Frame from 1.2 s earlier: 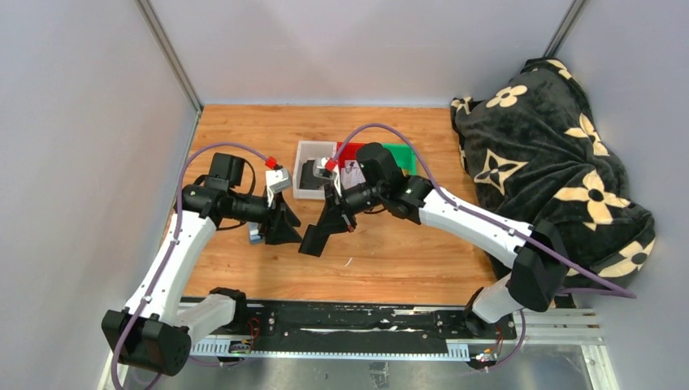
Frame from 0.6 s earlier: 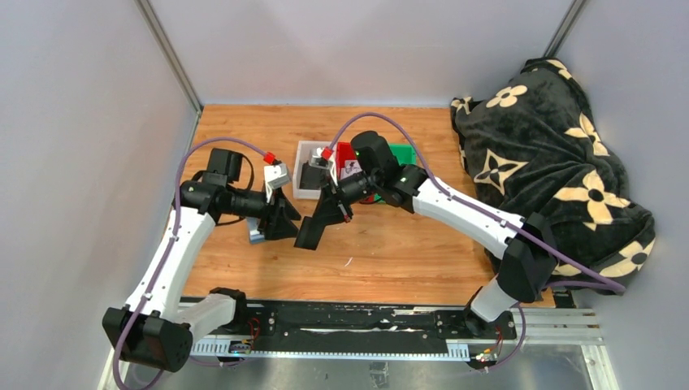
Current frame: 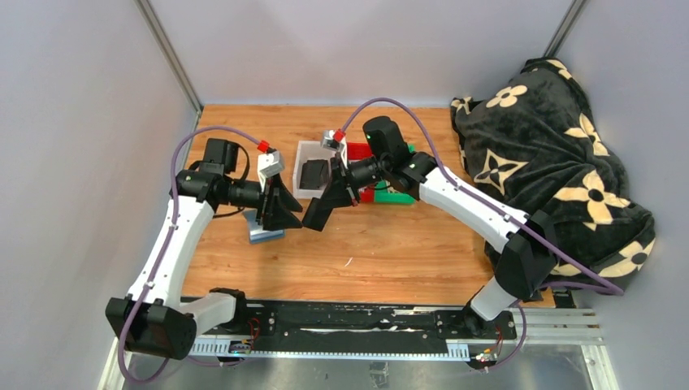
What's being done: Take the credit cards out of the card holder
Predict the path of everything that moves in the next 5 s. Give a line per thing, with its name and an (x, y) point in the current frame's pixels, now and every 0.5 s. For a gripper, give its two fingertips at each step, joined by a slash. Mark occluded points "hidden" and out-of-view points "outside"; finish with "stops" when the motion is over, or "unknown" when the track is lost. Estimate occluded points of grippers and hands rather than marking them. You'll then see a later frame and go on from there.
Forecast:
black card: (317, 214) (309, 214) (307, 211) (310, 186) (314, 161) (314, 166) (314, 170) stops
robot's left gripper: (302, 208)/(303, 223) (306, 216)/(306, 216) (304, 210)/(304, 210) (295, 201)/(302, 216) (249, 181)/(272, 192) (223, 177)/(251, 186) (229, 183)/(256, 190) (231, 180)/(257, 187) (242, 192)/(268, 196) (250, 194)/(276, 200) (238, 179)/(267, 183)
robot's right gripper: (316, 208)/(316, 208) (308, 208)/(307, 206) (308, 209)/(308, 206) (310, 182)/(310, 182) (314, 155)/(314, 155) (313, 157)/(313, 157) (312, 159)/(315, 159) (306, 150)/(324, 145) (342, 157)/(366, 149) (437, 180)/(467, 183) (468, 193)/(498, 200)

